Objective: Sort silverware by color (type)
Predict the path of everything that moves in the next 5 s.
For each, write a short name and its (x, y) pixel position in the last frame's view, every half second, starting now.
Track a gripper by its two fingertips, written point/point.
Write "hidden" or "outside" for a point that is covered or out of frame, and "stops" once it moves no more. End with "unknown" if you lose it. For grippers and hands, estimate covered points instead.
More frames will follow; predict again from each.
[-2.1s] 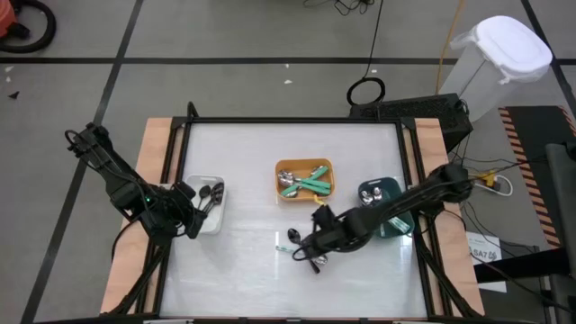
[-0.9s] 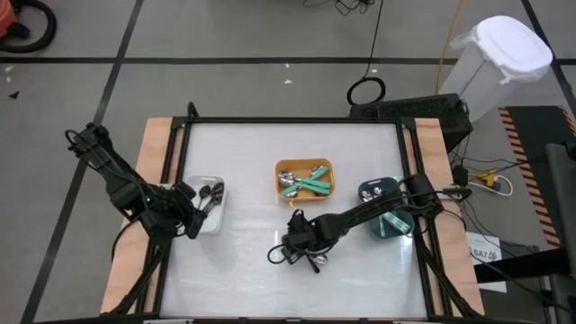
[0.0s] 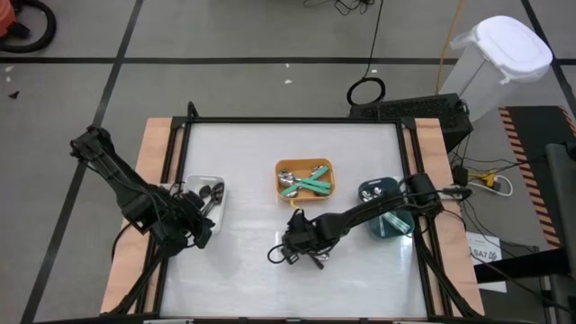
black spoon: (305, 249) (281, 249) (269, 223) (260, 194) (258, 189) (258, 189) (256, 188) (246, 185) (231, 184) (221, 197) (211, 200)
robot's left gripper: (212, 222)/(214, 224) (214, 224)/(216, 227) (228, 234)/(230, 238) (242, 210)/(246, 228) (259, 200)/(264, 219) (266, 209)/(268, 218) (268, 211)/(268, 212) (257, 209)/(257, 209) (239, 209)/(239, 209) (224, 223)/(224, 223) (201, 216)/(201, 216)
robot's right gripper: (299, 244)/(299, 244) (278, 244)/(278, 244) (263, 217)/(263, 217) (260, 184)/(260, 184) (258, 178)/(258, 178) (258, 178)/(258, 178) (258, 179)/(258, 179) (259, 185)/(261, 183) (261, 189)/(265, 187) (284, 200)/(288, 197) (291, 221)/(295, 217)

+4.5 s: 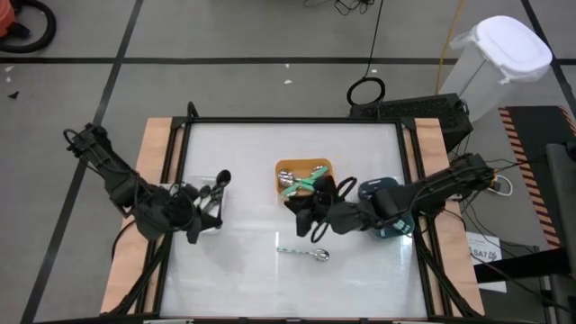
black spoon: (221, 197) (211, 200) (201, 202) (202, 205) stops
spoon with green-white patterned handle: (303, 253) (303, 253) (303, 253) (303, 253) (303, 253) (303, 253) (303, 253) (303, 253) (302, 249) (284, 236) (311, 222)
robot's left gripper: (224, 223)/(224, 223) (201, 216)/(201, 216) (193, 218)/(193, 218) (193, 218)/(194, 219) (194, 215)/(197, 217) (202, 222)/(205, 223) (208, 223)/(210, 225) stops
robot's right gripper: (284, 200)/(288, 197) (291, 221)/(295, 217) (287, 234)/(291, 229) (286, 260)/(290, 254) (291, 258)/(294, 252) (297, 262)/(299, 250) (306, 257)/(308, 245) (309, 257)/(311, 247) (307, 253)/(308, 252) (288, 241)/(288, 241) (311, 202)/(312, 202)

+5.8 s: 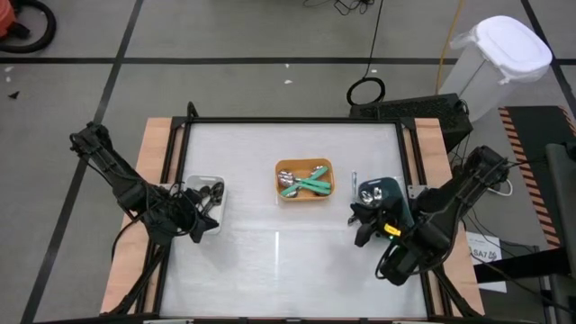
spoon with green-white patterned handle: (354, 199) (366, 206) (379, 212) (378, 214) (376, 214) stops
robot's left gripper: (217, 223)/(219, 226) (217, 223)/(219, 226) (221, 221)/(223, 224) (226, 217)/(228, 219) (227, 216)/(228, 219) (227, 216)/(228, 219) (229, 203)/(229, 208) (228, 186)/(228, 187) (228, 170)/(228, 171) (229, 173)/(229, 173) (241, 194)/(241, 195)
robot's right gripper: (352, 203)/(352, 203) (379, 210)/(379, 210) (391, 211)/(391, 211) (396, 208)/(397, 208) (393, 206)/(394, 206) (386, 211)/(391, 210) (362, 200)/(369, 197) (351, 197)/(351, 196) (358, 203)/(358, 203) (355, 199)/(355, 199) (353, 205)/(353, 205)

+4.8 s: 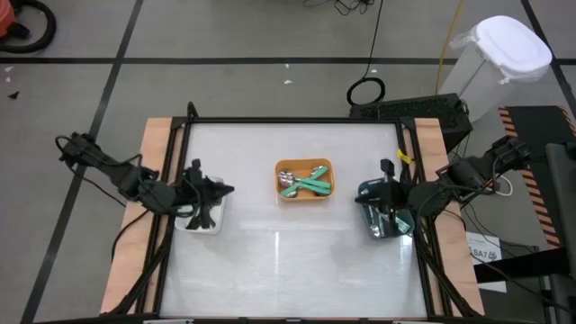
robot's left gripper: (235, 188)/(235, 188) (242, 200)/(242, 201) (240, 209)/(240, 209) (235, 224)/(235, 225) (233, 228)/(233, 228) (229, 230)/(229, 230) (223, 224)/(223, 224) (221, 217)/(221, 217) (221, 208)/(221, 208) (222, 207)/(222, 207) (225, 200)/(225, 200)
robot's right gripper: (354, 200)/(354, 200) (347, 223)/(347, 223) (347, 233)/(347, 233) (346, 239)/(346, 239) (349, 241)/(349, 241) (355, 235)/(355, 235) (355, 237)/(355, 237) (351, 227)/(351, 227) (347, 215)/(347, 215) (357, 214)/(357, 214) (361, 207)/(361, 207)

